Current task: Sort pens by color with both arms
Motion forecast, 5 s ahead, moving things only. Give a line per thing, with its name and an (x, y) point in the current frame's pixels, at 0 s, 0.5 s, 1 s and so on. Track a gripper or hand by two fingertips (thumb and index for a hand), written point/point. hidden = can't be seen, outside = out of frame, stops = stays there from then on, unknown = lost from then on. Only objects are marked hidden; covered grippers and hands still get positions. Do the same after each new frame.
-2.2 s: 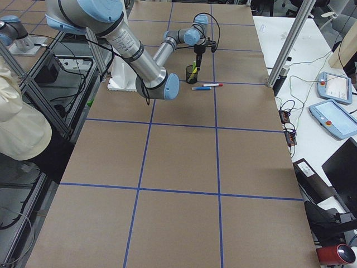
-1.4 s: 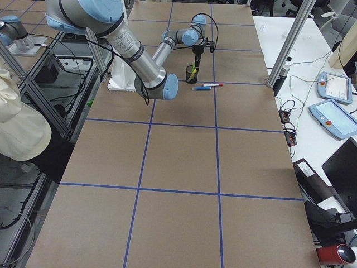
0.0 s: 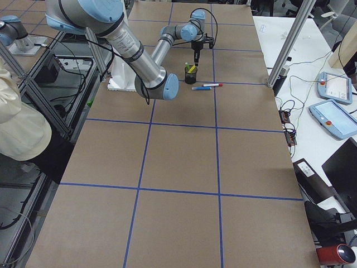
yellow highlighter pen: (191, 71) (196, 65) (200, 67) (203, 70) (202, 73) (200, 75) (198, 78) (199, 79) (200, 81) (201, 82) hidden
robot's left gripper: outside outside outside outside outside outside outside outside outside (210, 7)/(211, 13) (196, 30)/(199, 37)
robot's right gripper: (197, 64)/(196, 66) (204, 57)/(204, 59) (211, 58)/(211, 60) (210, 65)/(211, 67) (205, 72)/(206, 73) (204, 73)/(204, 75) (204, 73)/(204, 75) (206, 69)/(206, 75) (207, 81)/(209, 90) (209, 97)/(212, 108) (208, 119)/(215, 131)

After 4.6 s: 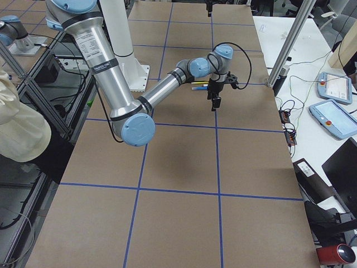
green highlighter pen: hidden (189, 73) (189, 73) (189, 73) (189, 73) (189, 73) (189, 73) (189, 73) (192, 66) (195, 57) (203, 52)
robot's left gripper: (209, 9)/(210, 15) (195, 33)/(198, 40) (190, 52)/(196, 60) (184, 63)/(190, 71) (184, 66)/(188, 72) (185, 67)/(189, 72) (185, 68)/(188, 72) (186, 69)/(187, 71) (185, 64)/(187, 65) (188, 47)/(189, 49) (204, 46)/(205, 47)
robot's right gripper: (209, 99)/(213, 110) (208, 121)/(214, 133) (205, 131)/(213, 144) stops

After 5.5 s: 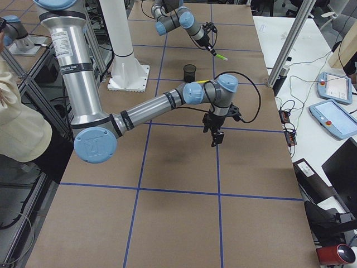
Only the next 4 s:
green highlighter pen: (220, 56) (218, 65) (214, 70) (209, 76) stops
human hand: (3, 33)/(1, 30) (4, 34)/(1, 31) (4, 34)/(1, 32) (4, 35)/(1, 32) (4, 35)/(1, 32) (4, 35)/(1, 32) (5, 35)/(2, 32) (7, 36)/(3, 33) (9, 37)/(4, 33)
robot's left gripper: (214, 54)/(215, 55) (212, 62)/(213, 64) (208, 65)/(209, 67) (204, 58)/(208, 66) (202, 42)/(204, 50) (213, 22)/(213, 31) (225, 3)/(224, 11) outside outside
robot's right gripper: (205, 133)/(213, 146) (205, 133)/(213, 146) (205, 133)/(213, 146) (206, 133)/(214, 146) (210, 134)/(217, 148) (214, 144)/(222, 159) (217, 154)/(224, 171) (220, 170)/(227, 189) (221, 175)/(228, 194)

